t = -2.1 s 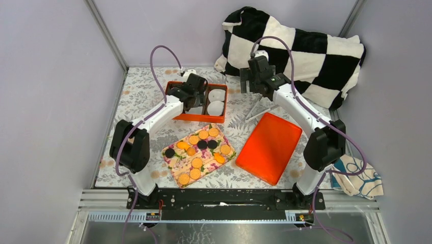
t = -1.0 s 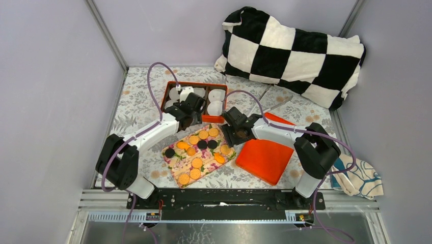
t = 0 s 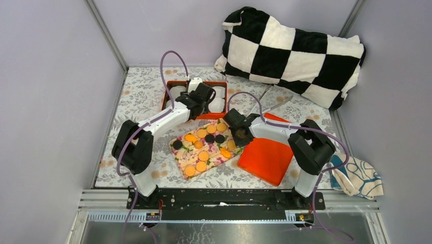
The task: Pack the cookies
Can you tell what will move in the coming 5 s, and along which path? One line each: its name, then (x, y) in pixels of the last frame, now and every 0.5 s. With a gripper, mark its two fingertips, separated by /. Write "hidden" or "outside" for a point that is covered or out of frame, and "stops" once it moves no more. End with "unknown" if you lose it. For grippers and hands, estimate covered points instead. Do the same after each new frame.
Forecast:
orange box with white paper cups: (194, 100) (196, 99) (195, 101) (191, 108) (187, 115) (185, 123) (186, 127) (187, 130) (187, 131) (183, 131) (181, 131)
floral tray of cookies: (207, 149) (216, 140) (216, 140) (218, 142) (219, 144) (223, 146) (226, 148) (229, 149) (231, 143) (229, 135) (227, 133)
flat orange lid: (270, 150) (275, 151) (275, 151) (275, 151) stops
metal tongs: (269, 102) (269, 102) (269, 102) (268, 103) (266, 103) (265, 104) (265, 103) (264, 103) (257, 99) (250, 96) (248, 97)
black round cookie: (210, 138) (221, 131) (221, 131) (221, 133) (220, 134) (222, 136) (224, 137) (226, 138) (226, 133) (223, 126) (221, 124)
black round cookie: (220, 139) (231, 134) (231, 133) (230, 132) (229, 131) (230, 131) (231, 131) (233, 132) (233, 126) (229, 119) (227, 117)
robot's left gripper: (186, 110)/(198, 108) (174, 104)/(178, 103) (174, 111)/(174, 111) (171, 128)/(171, 128) (183, 138)/(183, 138) (196, 146)/(196, 146) (196, 145)/(196, 145) (198, 124)/(198, 124) stops
robot's right gripper: (241, 145)/(241, 145) (250, 145)/(250, 145) (250, 145)/(250, 145) (254, 142)/(254, 142) (248, 134)/(248, 134) (240, 119)/(240, 119) (235, 114)/(235, 114) (239, 123)/(239, 123) (232, 119)/(232, 119) (221, 109)/(221, 109) (222, 108)/(229, 105)

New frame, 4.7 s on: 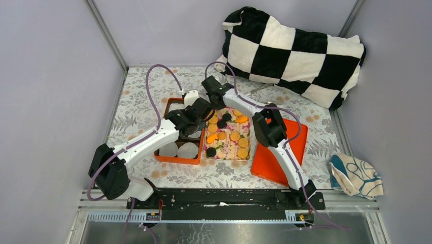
floral tray of cookies: (227, 133) (227, 133) (227, 133) (227, 133) (227, 133) (227, 133) (227, 133) (227, 138) (227, 142) stops
metal tongs: (249, 96) (246, 98) (246, 98) (246, 98) (246, 98) (246, 98) (246, 97) (248, 100) (251, 104) (254, 110) (261, 118)
black round cookie: (221, 124) (221, 124) (221, 124) (221, 124) (221, 124) (221, 124) (221, 124) (222, 130) (222, 133) stops
black round cookie: (227, 117) (227, 117) (227, 117) (227, 117) (227, 117) (227, 117) (227, 117) (227, 122) (227, 126) stops
robot's right gripper: (219, 109)/(219, 109) (236, 99)/(244, 97) (236, 97)/(242, 97) (235, 98)/(241, 98) (232, 98)/(240, 98) (231, 100)/(240, 100) (233, 100)/(238, 101) (232, 102)/(237, 102) (237, 105)/(240, 105) (239, 128)/(239, 128) (252, 133)/(252, 133)

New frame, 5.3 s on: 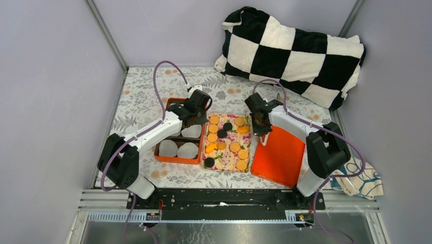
flat orange lid: (279, 152) (279, 152) (279, 152) (280, 148) (281, 144) (282, 139) (283, 137) stops
metal tongs: (268, 122) (272, 131) (274, 131) (276, 128) (277, 124) (277, 119) (277, 115) (277, 114) (274, 111) (255, 103) (237, 107)
robot's left gripper: (201, 119)/(201, 119) (208, 114)/(208, 114) (210, 115)/(210, 115) (211, 114)/(211, 114) (211, 116)/(211, 116) (214, 117)/(214, 117) (215, 118)/(215, 118) (216, 118)/(216, 118) (215, 117)/(215, 117) (205, 106)/(205, 106) (180, 99)/(183, 97)
robot's right gripper: (260, 135)/(260, 135) (265, 143)/(267, 143) (264, 144)/(277, 146) (268, 144)/(281, 148) (268, 135)/(282, 140) (270, 129)/(284, 133) (272, 125)/(286, 130) (275, 121)/(286, 125) (269, 119)/(276, 121) (249, 103)/(257, 103) (232, 113)/(240, 110)

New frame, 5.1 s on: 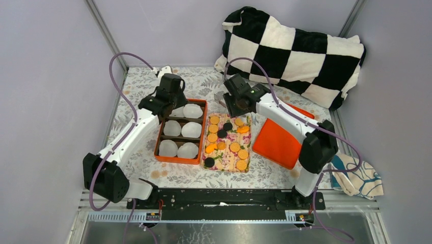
metal tongs: (235, 108) (237, 128) (242, 136) (240, 130) (239, 126) (242, 133) (242, 133) (243, 126) (250, 122) (267, 124) (269, 120)
robot's left gripper: (181, 99)/(184, 98) (184, 106)/(186, 105) (184, 106)/(187, 106) (185, 108)/(187, 107) (183, 104)/(185, 103) (184, 104)/(185, 104) (185, 105)/(186, 104) (185, 104)/(185, 104) (185, 105)/(185, 105) (188, 105)/(188, 105) (192, 106)/(192, 106)
robot's right gripper: (233, 115)/(240, 112) (241, 138)/(247, 135) (245, 146)/(251, 143) (245, 141)/(251, 137) (240, 129)/(247, 126) (243, 144)/(250, 141) (245, 145)/(251, 142) (244, 134)/(250, 131) (246, 124)/(252, 121) (268, 130)/(274, 129) (270, 131)/(276, 130)

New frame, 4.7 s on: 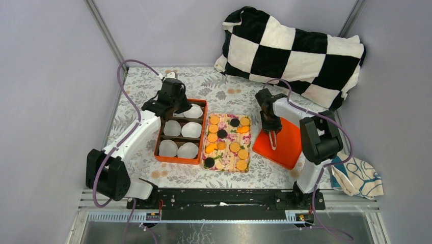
metal tongs: (270, 127) (268, 114) (262, 112) (261, 111) (260, 111) (260, 112) (244, 106) (245, 115) (234, 118) (229, 120) (226, 118)
robot's left gripper: (189, 105)/(189, 105) (192, 106)/(192, 106) (194, 107)/(194, 107) (194, 107)/(194, 107) (195, 107)/(195, 107) (196, 108)/(196, 108) (196, 108)/(196, 108) (195, 104)/(195, 104) (209, 100)/(209, 100) (210, 92)/(210, 92) (214, 102)/(214, 102)
robot's right gripper: (269, 134)/(275, 133) (268, 122)/(274, 121) (262, 119)/(267, 118) (259, 119)/(271, 116) (257, 118)/(268, 115) (259, 119)/(265, 117) (244, 111)/(250, 109) (245, 120)/(251, 118) (232, 128)/(237, 125) (229, 131)/(234, 128) (225, 128)/(230, 125)

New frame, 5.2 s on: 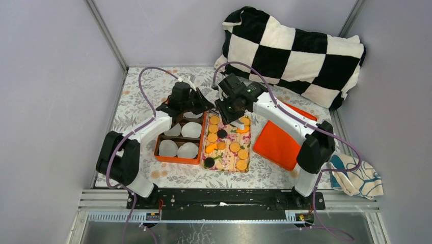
metal tongs: (225, 117) (232, 118) (237, 129) (240, 143) (238, 145) (229, 133) (216, 123) (205, 119) (214, 122) (224, 128) (238, 150)
black round cookie: (222, 133) (222, 133) (222, 133) (222, 133) (222, 133) hidden hidden hidden hidden (194, 111) (194, 111)
robot's left gripper: (213, 106)/(213, 106) (205, 97)/(205, 97) (202, 101)/(202, 101) (202, 106)/(202, 106) (202, 106)/(202, 106) (195, 106)/(195, 106) (174, 99)/(174, 99) (176, 103)/(176, 103) (179, 102)/(179, 102) stops
robot's right gripper: (224, 123)/(230, 120) (232, 125)/(237, 122) (242, 140)/(249, 136) (244, 159)/(251, 154) (239, 157)/(245, 152) (233, 143)/(239, 139) (209, 127)/(215, 123) (207, 126)/(212, 122) (207, 125)/(214, 120) (228, 132)/(237, 127) (242, 162)/(251, 157)

